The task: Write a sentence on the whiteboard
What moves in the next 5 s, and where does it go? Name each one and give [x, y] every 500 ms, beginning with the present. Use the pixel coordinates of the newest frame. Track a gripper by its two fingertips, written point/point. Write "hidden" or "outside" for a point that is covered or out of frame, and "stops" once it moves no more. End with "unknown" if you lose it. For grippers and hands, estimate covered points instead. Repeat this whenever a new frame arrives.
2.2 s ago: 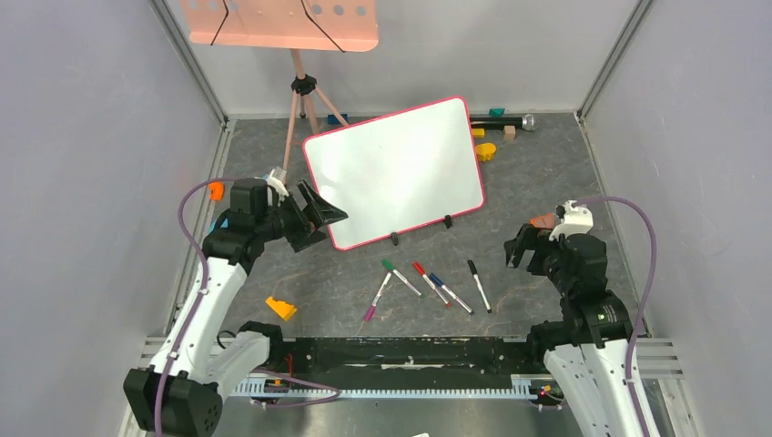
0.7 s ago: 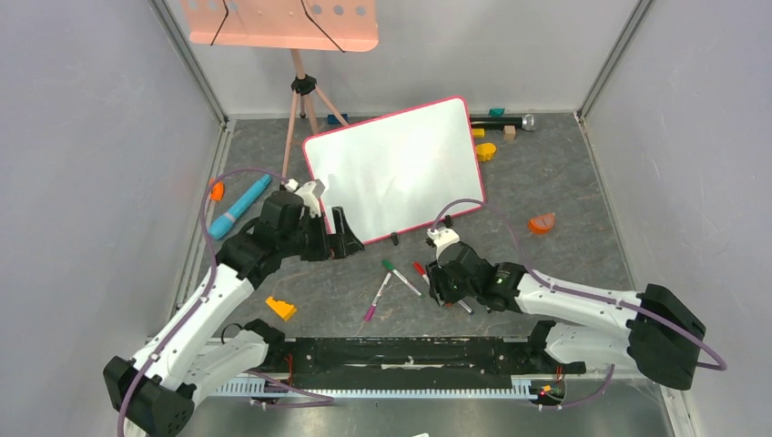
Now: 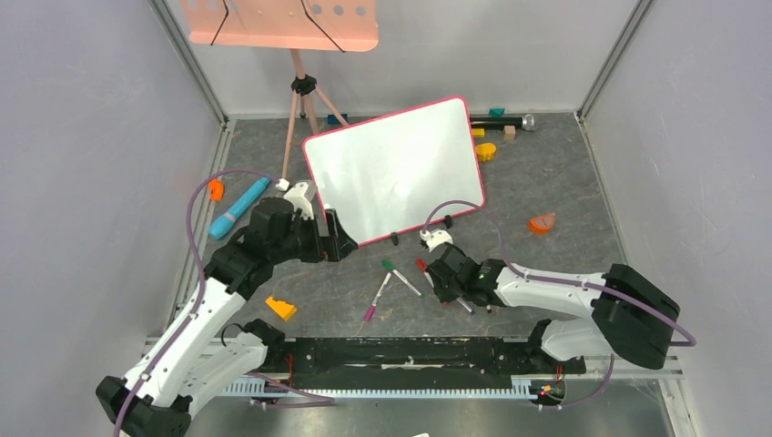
red marker with white barrel: [434, 285] [404, 270] [389, 263] [387, 262] [397, 238] [400, 229] [406, 222] [451, 230] [497, 234] [504, 251] [505, 258]
red marker cap: [421, 264] [390, 251] [371, 244] [370, 240] [375, 218] [377, 212] [377, 205] [371, 212] [406, 266] [419, 275] [429, 260]
robot's left gripper: [327, 245]/[356, 245] [353, 240]/[376, 239] [365, 237]/[382, 234] [372, 234]/[372, 234] [377, 213]/[377, 213] [379, 193]/[379, 193] [374, 197]/[374, 197] [372, 205]/[372, 205] [407, 266]/[407, 266] [406, 272]/[419, 270] [397, 262]/[415, 260]
robot's right gripper: [437, 289]/[437, 289] [408, 278]/[408, 278] [392, 268]/[392, 268] [388, 266]/[389, 265] [395, 234]/[409, 229] [394, 216]/[396, 216] [403, 225]/[403, 225] [447, 238]/[448, 238] [494, 234]/[494, 234] [498, 252]/[499, 252] [496, 260]/[496, 260]

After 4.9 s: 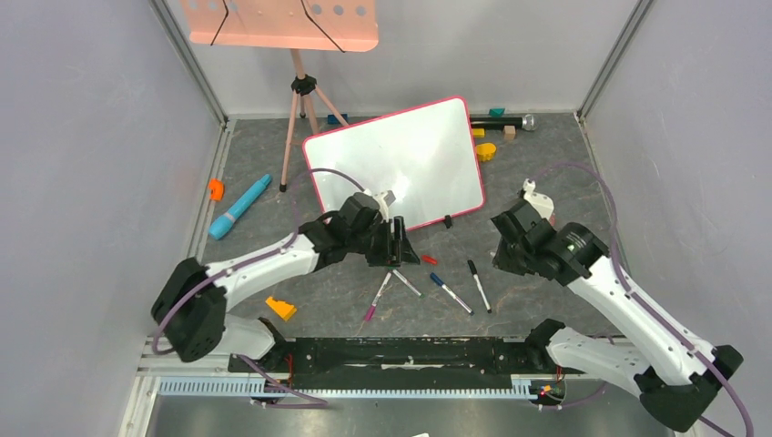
red-framed whiteboard: [396, 173] [396, 173] [396, 173] [396, 173] [396, 173] [396, 173] [396, 174] [406, 179] [414, 180] [416, 181] [423, 184]
red marker with white barrel: [505, 258] hidden hidden [496, 129] [486, 136] [482, 149] [488, 167] [497, 179] [514, 182] [532, 179] [537, 174]
robot's left gripper: [400, 263]/[418, 261] [368, 255]/[396, 254] [315, 217]/[339, 202] [302, 209]/[318, 190] [314, 195]/[327, 182] [323, 183]/[332, 175] [337, 179]/[341, 174] [357, 182]/[359, 179] [356, 181]/[360, 176] [349, 180]/[356, 174] [369, 187]/[378, 181]
robot's right gripper: [497, 261]/[498, 261] [513, 224]/[514, 224] [514, 151]/[514, 151] [488, 131]/[488, 131] [466, 143]/[467, 143] [461, 155]/[461, 156] [464, 174]/[464, 174] [478, 183]/[478, 183] [506, 184]/[506, 184] [525, 179]/[525, 179] [529, 175]/[529, 175]

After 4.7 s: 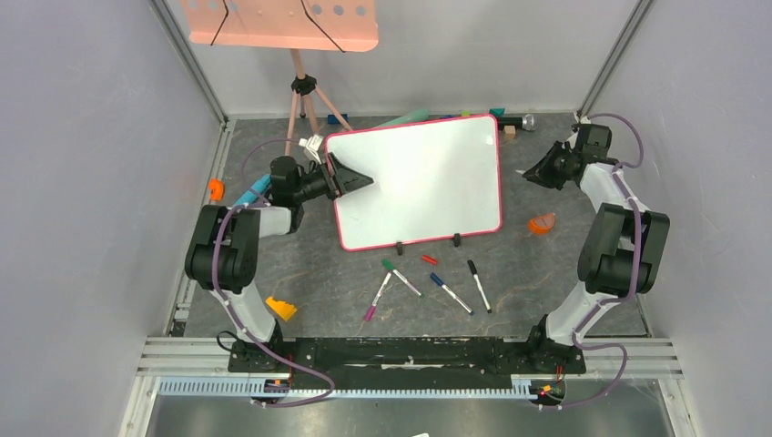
red-framed whiteboard: [417, 182] [429, 186] [434, 187] stops
red marker with white barrel: [534, 175] [539, 174] [558, 170] [562, 177] [557, 173] [534, 157] [504, 143] [493, 133] [496, 129] stops
robot's left gripper: [365, 186]/[373, 181] [377, 184]/[386, 178] [365, 186]/[377, 179] [342, 193]/[358, 184] [329, 207]/[348, 200] [330, 192]/[350, 185] [344, 189]/[360, 181] [345, 162]/[360, 157] [354, 171]/[363, 163] [341, 184]/[347, 184] [346, 198]/[350, 200]
robot's right gripper: [527, 176]/[527, 176] [532, 175]/[532, 176] [551, 172]/[551, 172] [555, 178]/[555, 178] [550, 170]/[550, 171] [523, 158]/[523, 158] [498, 137]/[498, 137] [489, 130]/[489, 130] [492, 130]/[492, 130] [495, 127]/[495, 127] [494, 123]/[494, 123]

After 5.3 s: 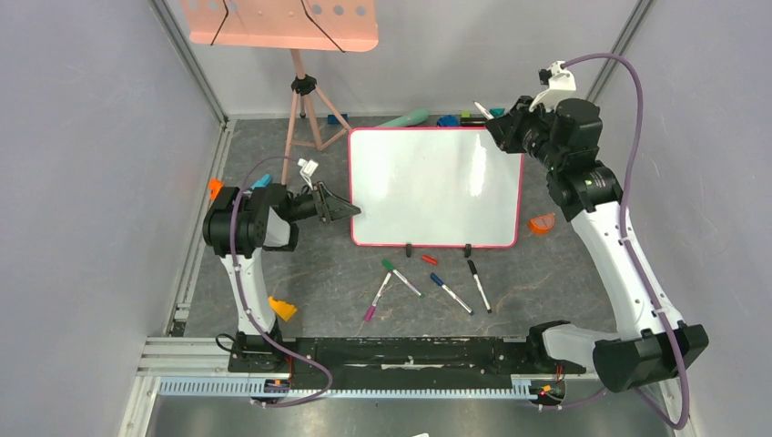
red marker with white barrel: [495, 122] [491, 123] [487, 122] [483, 121] [479, 125] [462, 130] [430, 139] [403, 157] [398, 165] [392, 173] [388, 165]
robot's left gripper: [358, 207]/[360, 209] [362, 201]/[364, 206] [357, 185]/[358, 189] [364, 191]/[364, 195] [366, 203]/[366, 203] [365, 207]/[365, 207] stops
robot's right gripper: [490, 122]/[491, 122] [486, 122]/[487, 122] [478, 122]/[478, 122] [475, 115]/[476, 115] [479, 127]/[479, 126] [458, 133]/[458, 133] [425, 139]/[425, 139] [404, 155]/[405, 154] [406, 169]/[406, 169] [392, 175]/[393, 175] [387, 153]/[387, 153]

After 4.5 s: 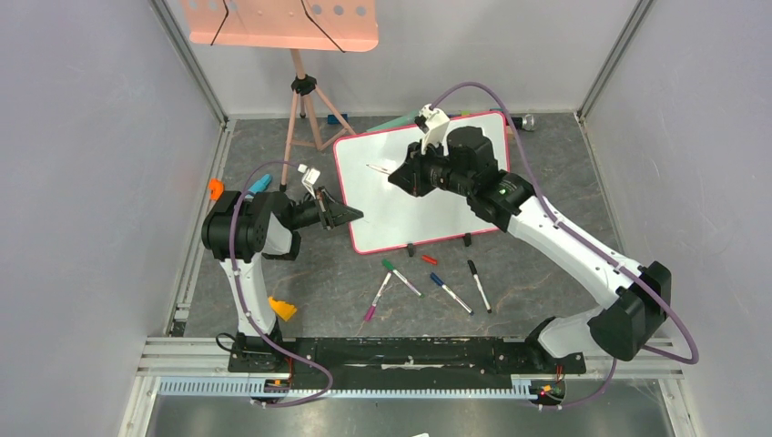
red marker with white barrel: [392, 173] [388, 164] [383, 155] [377, 154] [370, 156] [368, 155] [367, 156] [366, 158] [366, 161] [370, 166] [368, 160]
robot's right gripper: [392, 175]/[392, 175] [386, 154]/[386, 153] [380, 154]/[380, 153] [372, 155]/[372, 155] [364, 156]/[364, 156] [364, 156]/[364, 155] [361, 153]/[361, 153] [361, 153]/[361, 153] [362, 161]/[363, 161] [368, 169]/[369, 168] [367, 157]/[367, 157]

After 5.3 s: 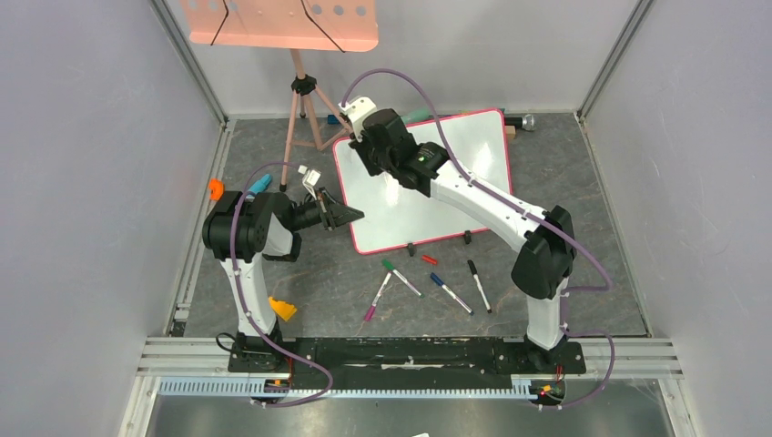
red marker with white barrel: [367, 156] [371, 163] [373, 164] [371, 156] [374, 152] [379, 156] stops
robot's right gripper: [367, 154]/[367, 154] [372, 163]/[372, 163] [375, 166]/[376, 166] [374, 155]/[374, 155] [374, 149]/[375, 148] [386, 146]/[387, 145] [387, 163]/[387, 162] [383, 159]/[384, 158] [382, 157]/[382, 157] [379, 163]/[380, 163] [382, 164]/[383, 164]

